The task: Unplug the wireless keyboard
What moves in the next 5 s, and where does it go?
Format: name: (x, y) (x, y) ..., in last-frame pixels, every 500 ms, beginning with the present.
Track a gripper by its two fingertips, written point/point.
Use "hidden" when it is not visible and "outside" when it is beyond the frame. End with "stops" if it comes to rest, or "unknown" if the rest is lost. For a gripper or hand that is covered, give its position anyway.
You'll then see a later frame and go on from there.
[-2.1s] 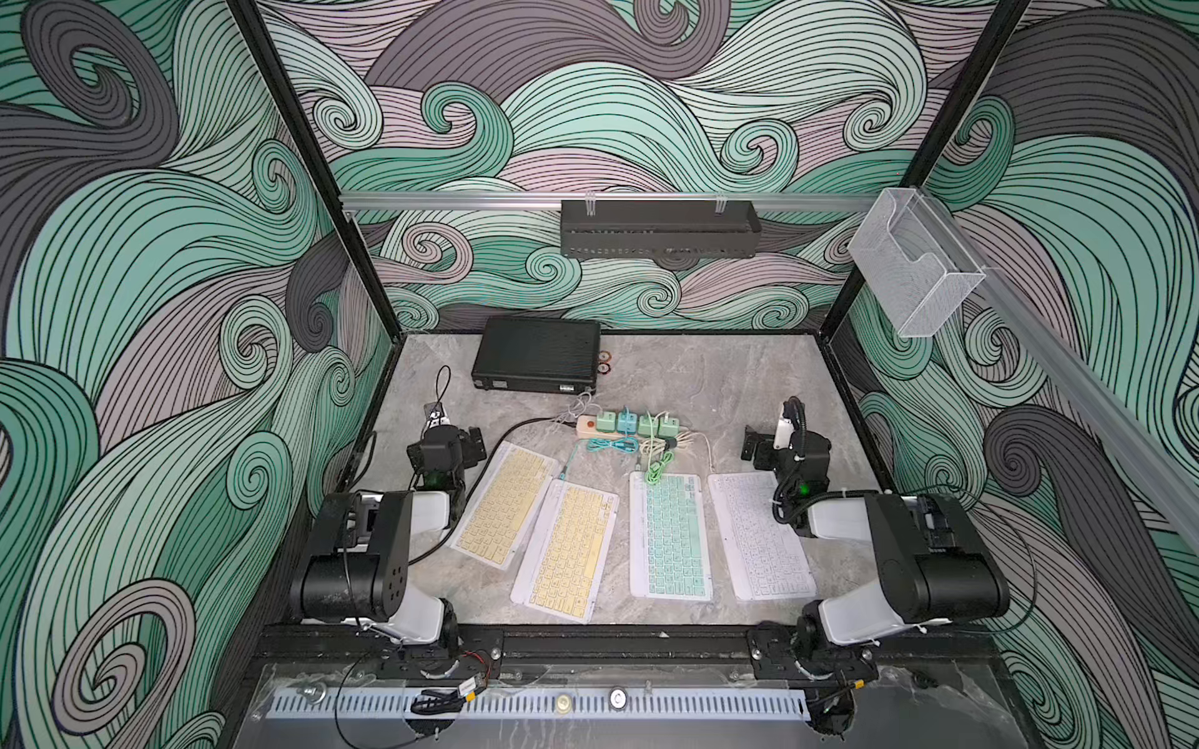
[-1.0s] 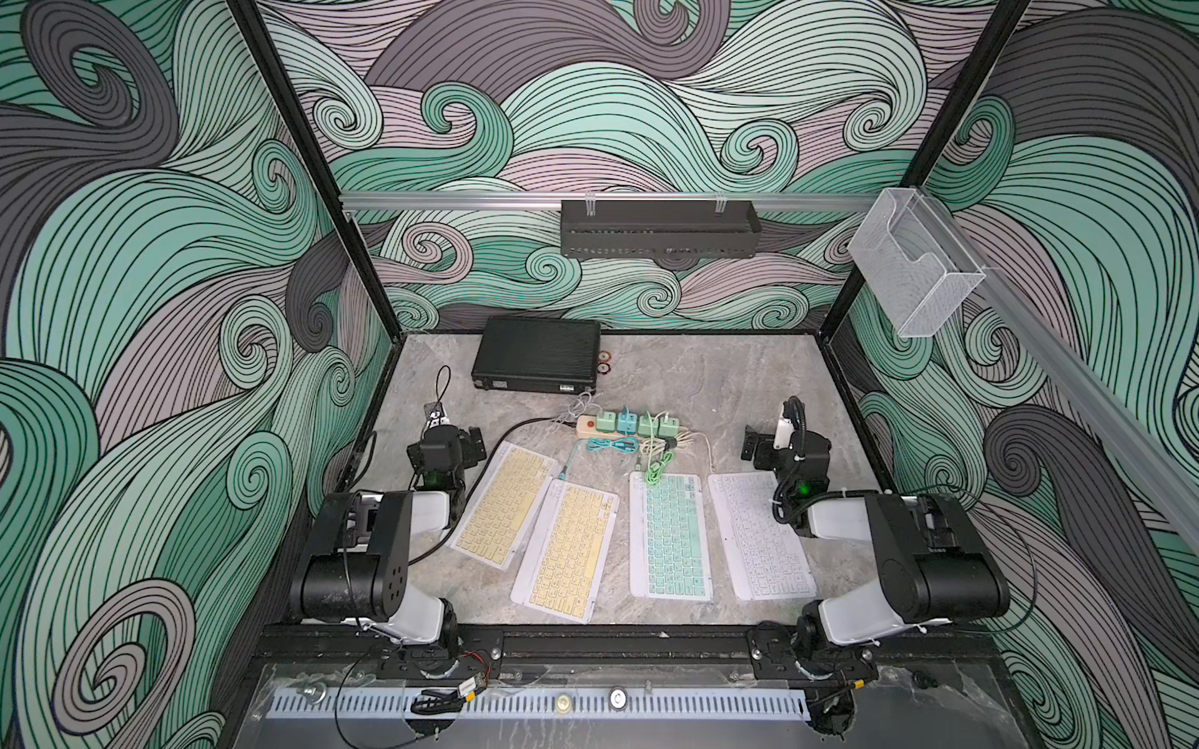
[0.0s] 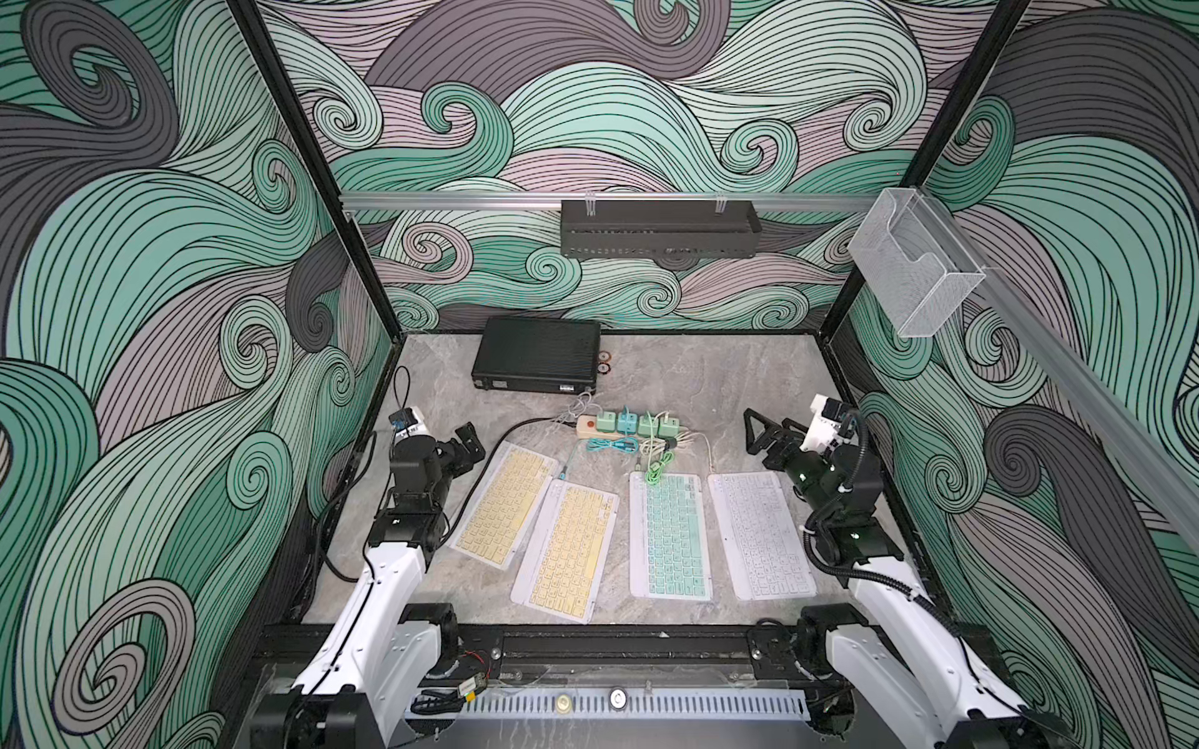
robot's left gripper: (429, 447)/(470, 426) (475, 459)/(500, 445) (499, 505)/(521, 492) (487, 507)/(508, 492) (478, 486)/(500, 471) (463, 469)/(485, 456) (461, 448)/(481, 437) (457, 466)/(482, 451) (477, 459)/(501, 451) (497, 430)/(514, 431) (512, 423)/(526, 430)
robot's right gripper: (746, 411)/(781, 420) (679, 438)/(704, 437) (621, 477)/(646, 471) (608, 478)/(635, 472) (607, 477)/(633, 471) (591, 484)/(617, 478) (557, 475)/(583, 471) (539, 458)/(565, 457) (534, 433)/(560, 435) (544, 424)/(566, 427) (557, 415)/(558, 415)

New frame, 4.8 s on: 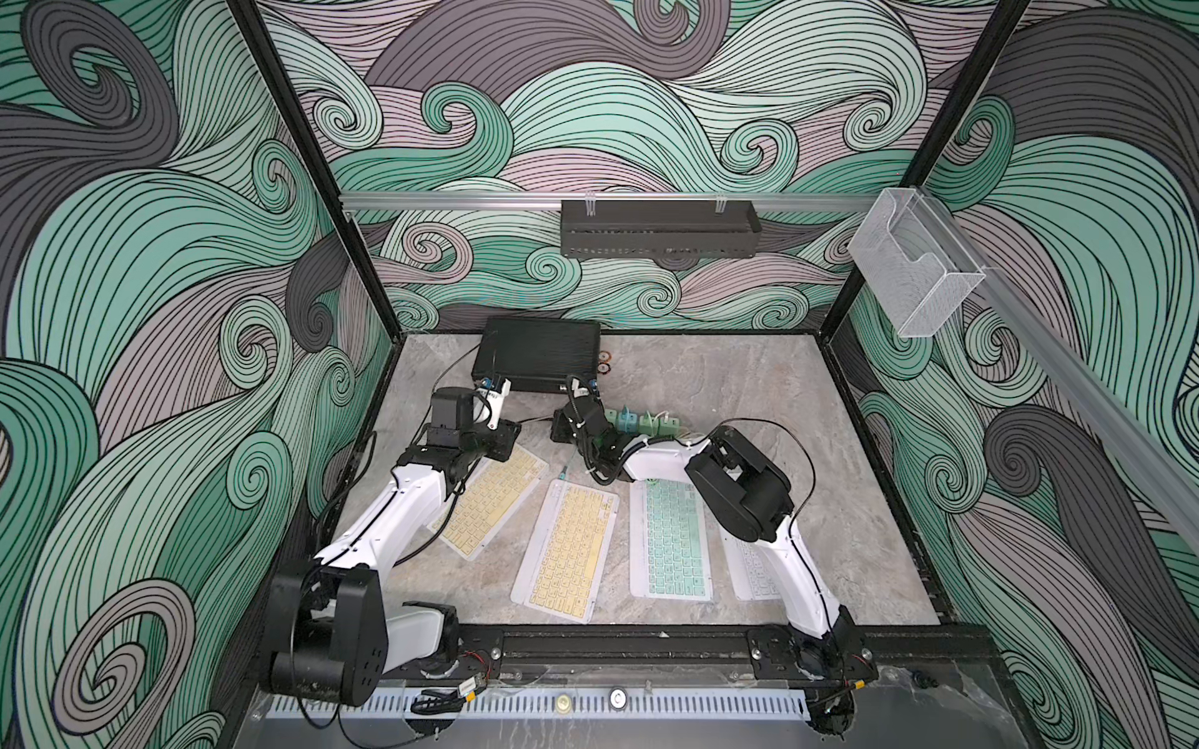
yellow wireless keyboard: (489, 498) (489, 498) (490, 498) (491, 498) (493, 500) (494, 502) (495, 500) (493, 498) (496, 498) (504, 499) (520, 498)
white charging cable: (573, 406) (575, 404) (576, 402) (577, 399) (577, 399) (579, 391) (582, 383) (580, 382) stops
robot's left gripper: (505, 423)/(521, 428) (525, 417)/(536, 424) (545, 418)/(555, 427) (548, 414)/(558, 424) (551, 421)/(552, 422) (552, 417)/(552, 417) (550, 408)/(550, 408) (549, 398)/(549, 399) (551, 399)/(551, 399) (544, 396)/(555, 406) (493, 417)/(526, 424)
robot's right gripper: (555, 412)/(560, 413) (569, 420)/(570, 420) (601, 431)/(612, 431) (608, 431)/(621, 431) (611, 433)/(623, 432) (588, 456)/(599, 456) (550, 478)/(565, 479) (535, 482)/(553, 486) (530, 478)/(540, 482) (548, 479)/(550, 479) (562, 473)/(564, 473)

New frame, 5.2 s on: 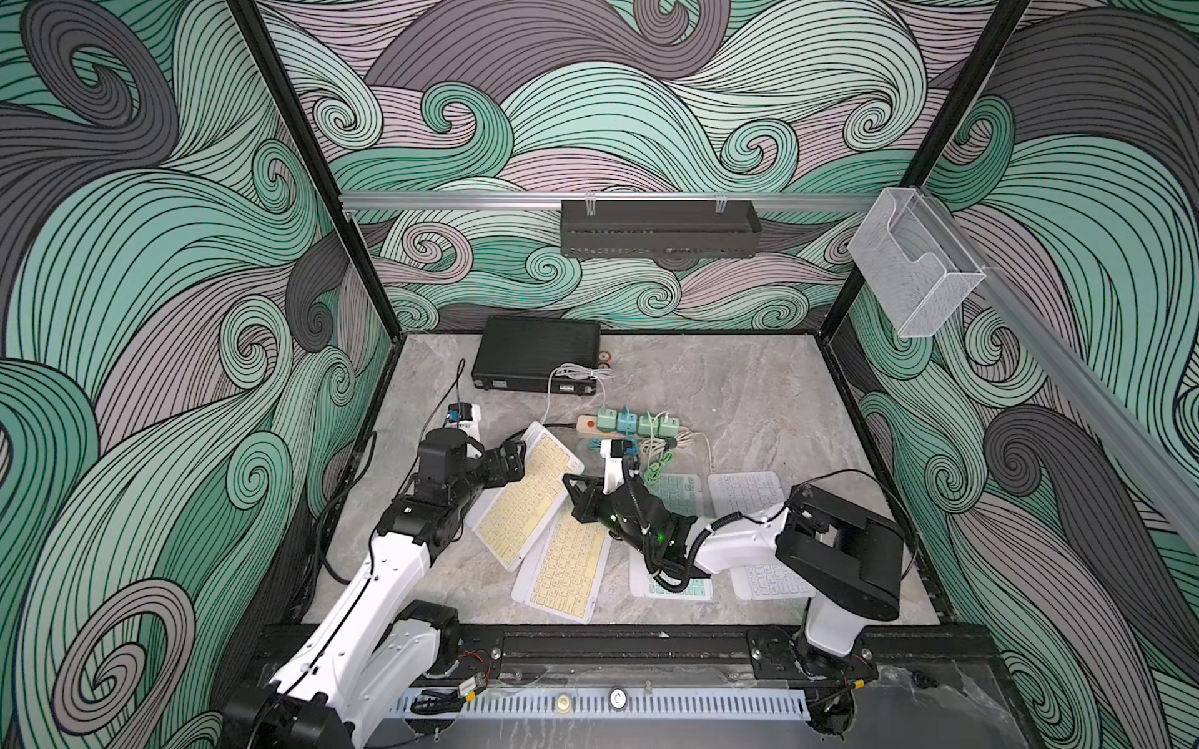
yellow wireless keyboard: (526, 496) (545, 492) (547, 492) (545, 491) (542, 491) (540, 491) (525, 500) (517, 507) (512, 514) (508, 520) (510, 524)
robot's left gripper: (483, 451)/(524, 444) (478, 508)/(506, 469) (473, 551)/(496, 506) (443, 534)/(467, 493) (433, 474)/(458, 441) (429, 447)/(458, 416) (455, 414)/(489, 389) (491, 394)/(521, 384) (509, 424)/(537, 425) (500, 424)/(529, 425) (499, 428)/(527, 430)
robot's right gripper: (566, 477)/(568, 477) (583, 475)/(585, 475) (584, 474)/(586, 474) (584, 474)/(586, 474) (580, 474)/(582, 474) (579, 474)/(581, 474) (564, 482)/(566, 482) (557, 488)/(558, 488) (545, 493)/(547, 492) stops

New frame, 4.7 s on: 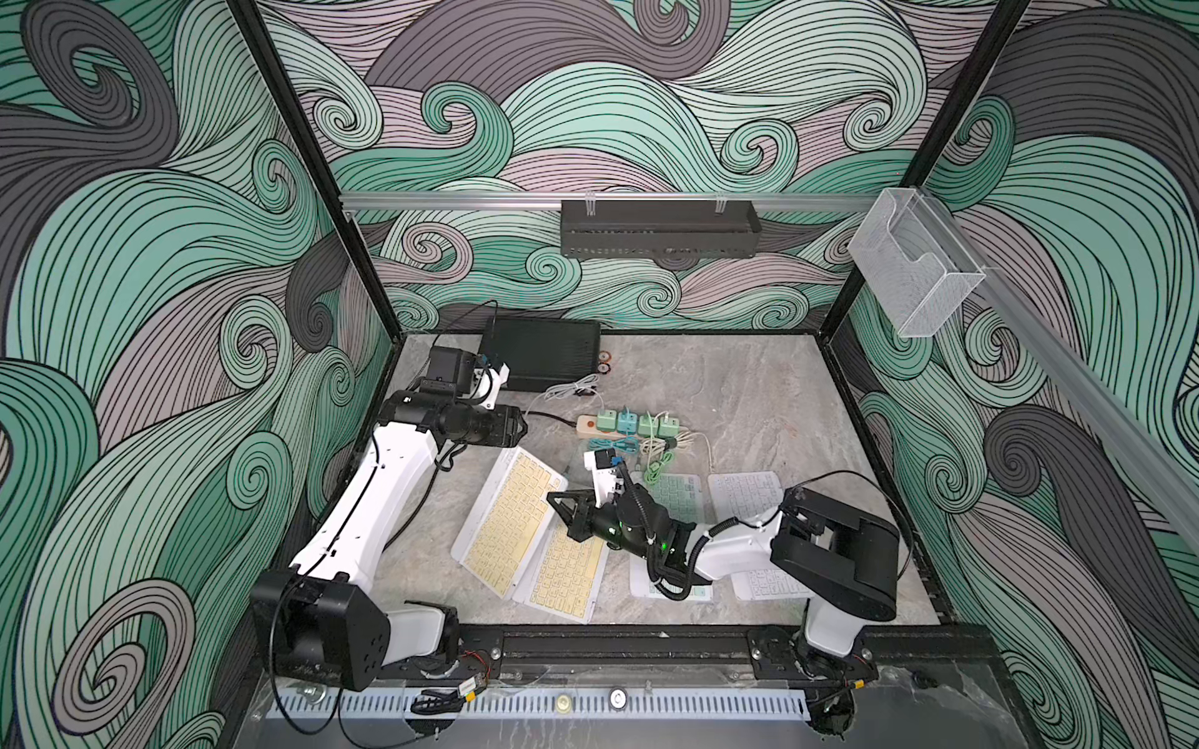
robot's left gripper: (500, 428)/(527, 430) (502, 429)/(529, 430) (514, 441)/(534, 442) stops

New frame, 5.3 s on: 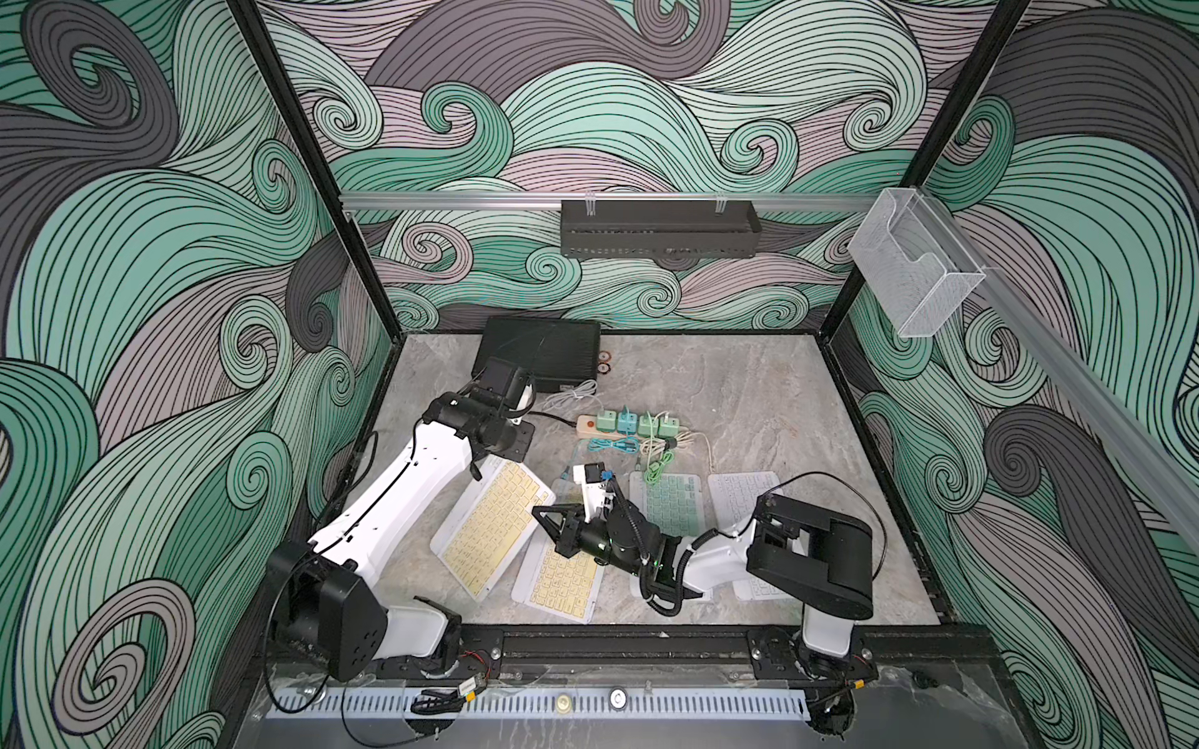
robot's left gripper: (512, 439)/(515, 440) (517, 435)/(520, 436) (518, 417)/(521, 418) (512, 417)/(515, 418) (499, 423)/(502, 424) (500, 422)/(503, 422) (499, 421)/(502, 422) (501, 423)/(503, 424) (527, 454)/(530, 454) (531, 452)/(538, 452) (520, 443)/(548, 443)
robot's right gripper: (533, 511)/(535, 511) (535, 510)/(536, 509) (531, 519)/(533, 519) (533, 509)/(535, 509) (524, 498)/(526, 498) (518, 504)/(520, 504) (526, 516)/(537, 516) (540, 509)/(559, 507) (569, 497)/(590, 494) (611, 476)/(636, 475) (615, 470)/(646, 468)

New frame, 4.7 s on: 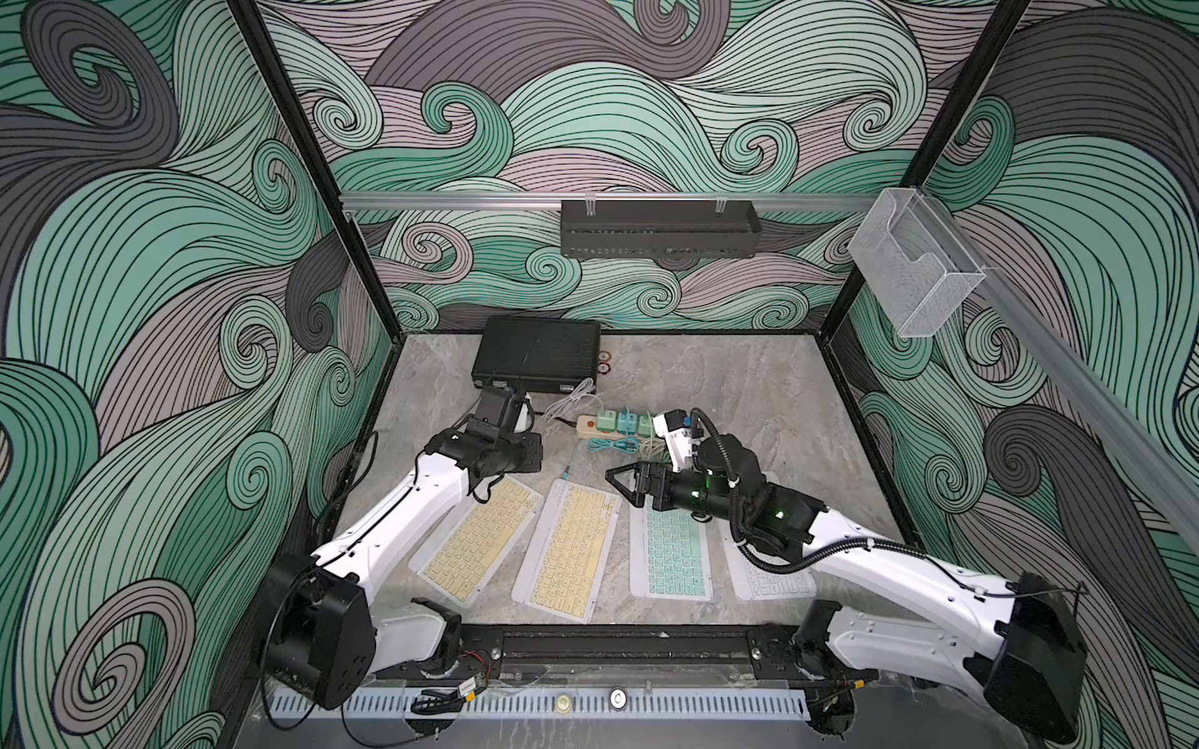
robot's left gripper: (531, 453)/(540, 453) (511, 434)/(551, 433) (490, 434)/(532, 420) (495, 452)/(536, 436) (483, 486)/(526, 477) (517, 471)/(552, 459) (545, 455)/(571, 442) (562, 445)/(577, 436) (569, 435)/(579, 429) stops
robot's right gripper: (607, 475)/(633, 474) (631, 456)/(662, 457) (652, 438)/(684, 426) (624, 449)/(631, 436) (606, 447)/(610, 429) (599, 443)/(600, 426) (622, 435)/(623, 420) (604, 421)/(605, 405) stops

